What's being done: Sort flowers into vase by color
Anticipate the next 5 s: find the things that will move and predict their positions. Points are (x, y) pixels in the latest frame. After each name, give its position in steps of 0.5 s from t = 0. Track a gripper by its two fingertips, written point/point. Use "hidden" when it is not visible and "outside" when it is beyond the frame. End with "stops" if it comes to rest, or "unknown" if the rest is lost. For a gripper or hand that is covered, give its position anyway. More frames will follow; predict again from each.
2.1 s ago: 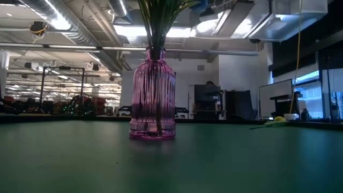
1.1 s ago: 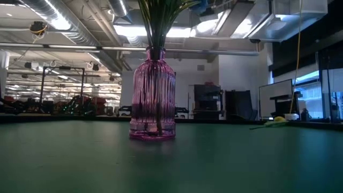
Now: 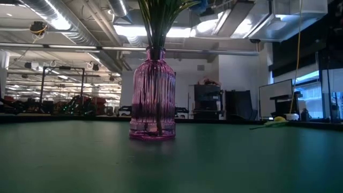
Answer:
robot's right gripper: outside outside outside outside outside outside outside (236, 61)/(245, 64) (239, 121)/(251, 123) (252, 125)/(264, 124) (262, 113)/(276, 114)

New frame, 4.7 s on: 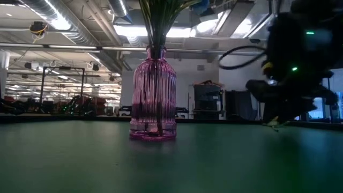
yellow tulip with green stem: (275, 123) (264, 123) (244, 123) (250, 125) (248, 125) (240, 123) hidden hidden hidden hidden hidden
robot's right gripper: (263, 119)/(276, 119) (268, 124)/(282, 124) (287, 124)/(288, 124) (266, 99)/(277, 99) (240, 113)/(252, 112) (239, 125)/(248, 124) (235, 125)/(241, 125) (225, 79)/(225, 80) outside outside outside

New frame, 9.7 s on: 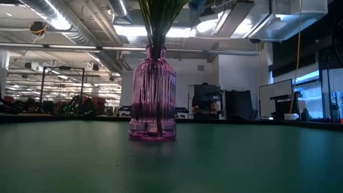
yellow tulip with green stem: hidden hidden hidden hidden (337, 129) (332, 129) (327, 130) (327, 130) (328, 130) (308, 116) (277, 94)
robot's right gripper: outside outside outside outside outside outside (248, 28)/(245, 30) (293, 76)/(273, 76) (322, 119)/(294, 118) (310, 129)/(303, 128) (281, 34)/(280, 35)

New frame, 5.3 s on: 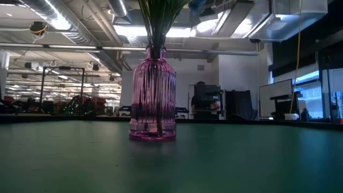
robot's left gripper: outside outside outside outside outside (121, 12)/(120, 6) (117, 35)/(116, 31) (102, 41)/(101, 38) (93, 46)/(93, 46) (89, 47)/(89, 47) (88, 46)/(88, 46)
robot's right gripper: outside outside outside outside outside outside outside (258, 26)/(258, 26) (271, 34)/(271, 34) (269, 48)/(269, 48) (269, 50)/(269, 50)

